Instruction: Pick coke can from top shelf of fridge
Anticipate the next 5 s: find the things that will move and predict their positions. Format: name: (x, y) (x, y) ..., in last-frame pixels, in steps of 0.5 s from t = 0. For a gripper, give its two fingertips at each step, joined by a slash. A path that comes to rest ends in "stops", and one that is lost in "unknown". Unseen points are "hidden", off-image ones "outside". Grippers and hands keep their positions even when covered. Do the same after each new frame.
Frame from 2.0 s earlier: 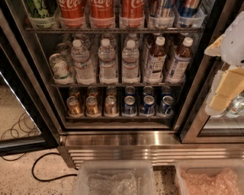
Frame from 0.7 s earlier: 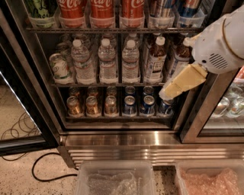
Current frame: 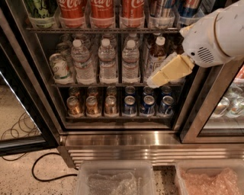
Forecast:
gripper: (149, 84)/(181, 32) (132, 80)/(163, 38) (112, 71)/(152, 37) (100, 58)/(143, 27) (89, 44)/(134, 16) (81, 42)/(126, 14) (73, 39)/(117, 13) (68, 33)/(112, 9) (70, 26)/(110, 6) (79, 23)/(110, 7) (89, 19)/(110, 8)

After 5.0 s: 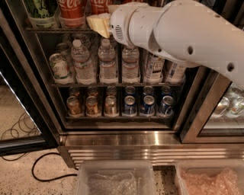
gripper: (89, 19)/(110, 8) (90, 17)/(111, 6) (85, 13)/(110, 3) (80, 12)/(110, 1) (79, 16)/(112, 3) (79, 18)/(113, 5) (80, 18)/(114, 5) (78, 14)/(112, 2) (79, 14)/(112, 2) (82, 17)/(114, 4) (84, 13)/(114, 2)

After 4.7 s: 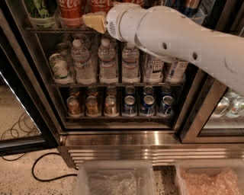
red Coca-Cola can: (102, 10) (102, 10) (102, 10) (101, 10) (101, 10) (100, 7) (95, 3) (90, 0) (87, 0) (85, 2) (85, 6)
gripper: (83, 18)/(114, 5) (84, 11)/(114, 1) (86, 8)/(114, 0) (88, 7)/(113, 0) (88, 7)/(113, 0) (87, 5)/(112, 0) (82, 2)/(107, 0) (76, 0)/(102, 0) (72, 1)/(100, 0) (71, 4)/(98, 0) (71, 10)/(97, 0)

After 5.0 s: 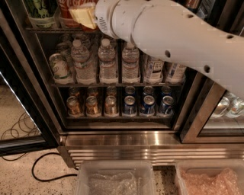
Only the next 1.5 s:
red Coca-Cola can: (85, 6) (83, 10) (82, 18) (81, 24)
gripper: (71, 10)/(97, 0) (69, 15)/(96, 1) (68, 23)/(95, 7) (67, 29)/(95, 13)

